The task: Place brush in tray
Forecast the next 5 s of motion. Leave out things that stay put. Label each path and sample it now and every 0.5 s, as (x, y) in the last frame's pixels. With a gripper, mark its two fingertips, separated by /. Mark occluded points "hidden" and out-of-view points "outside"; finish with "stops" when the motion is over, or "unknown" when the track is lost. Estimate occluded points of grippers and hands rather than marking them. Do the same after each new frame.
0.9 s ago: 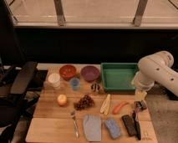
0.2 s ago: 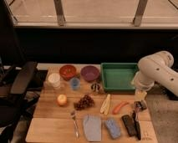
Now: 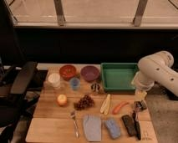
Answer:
black-handled dish brush: (138, 119) (138, 119) (138, 119) (138, 119) (138, 119) (138, 119) (138, 119) (138, 119) (136, 120) (139, 115) (143, 103)
black rectangular eraser: (129, 125) (129, 125) (129, 125) (129, 125) (129, 125) (129, 125) (129, 125) (129, 125) (127, 125) (124, 124) (123, 123)
robot's right gripper: (137, 101)/(133, 85) (137, 101)/(133, 85) (137, 102)/(133, 85) (146, 108)/(134, 92) (148, 113)/(135, 99) (145, 117)/(132, 103) (144, 120)/(130, 108) (141, 125)/(128, 112) (136, 121)/(132, 117) (139, 116)/(136, 112) (144, 102)/(142, 98)

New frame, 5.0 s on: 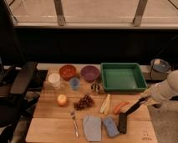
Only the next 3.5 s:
black-handled dish brush: (143, 103) (140, 82) (131, 69) (129, 70) (126, 71) (124, 72) (122, 75) (122, 78)
robot's right gripper: (144, 102)/(142, 98) (143, 82)/(142, 78) (135, 70)/(134, 65) (131, 68)/(131, 64) (130, 69)/(129, 65) (126, 73)/(125, 69) (124, 81)/(122, 70) (124, 83)/(122, 71)

